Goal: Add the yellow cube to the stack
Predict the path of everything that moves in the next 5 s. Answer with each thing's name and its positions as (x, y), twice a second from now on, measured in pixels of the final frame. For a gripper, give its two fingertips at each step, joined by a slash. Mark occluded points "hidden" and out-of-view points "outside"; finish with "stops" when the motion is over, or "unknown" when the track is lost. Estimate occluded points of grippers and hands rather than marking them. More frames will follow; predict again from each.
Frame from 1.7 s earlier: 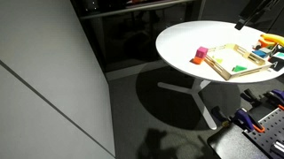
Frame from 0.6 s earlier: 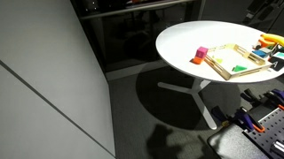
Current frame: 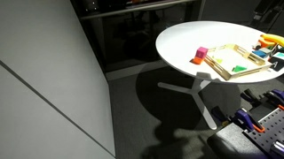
black robot gripper: (252, 27)/(259, 26) (248, 32)/(258, 30) (244, 38)/(256, 34) (249, 39)/(257, 34) (253, 36)/(259, 31) (254, 35)/(259, 30) (250, 38)/(254, 32) (243, 42)/(246, 36) (236, 46)/(239, 40) (230, 52)/(230, 44) (227, 56)/(225, 48)

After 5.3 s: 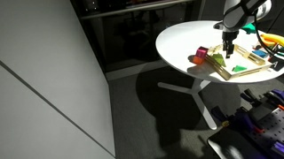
yellow cube: (217, 59) (217, 59) (217, 59) (217, 58) (219, 56) (216, 52) (213, 47) (210, 44) (207, 42) stops
black robot gripper: (228, 58)/(225, 50) (226, 60)/(222, 52) (222, 60)/(219, 52) (221, 59)/(218, 53) (223, 57)/(220, 52) (219, 53)/(217, 47) (215, 48)/(214, 43) (212, 45)/(212, 40) (209, 44)/(210, 39) stops

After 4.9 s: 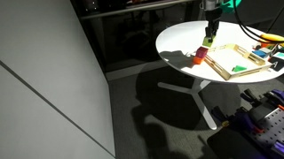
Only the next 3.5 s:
yellow cube: (208, 42) (206, 43) (204, 45) stops
black robot gripper: (210, 42)/(212, 38) (207, 44)/(210, 39) (205, 45)/(208, 40) (204, 45)/(208, 41) (208, 43)/(215, 39) (213, 42)/(223, 37) (221, 42)/(233, 37) (225, 42)/(239, 36)

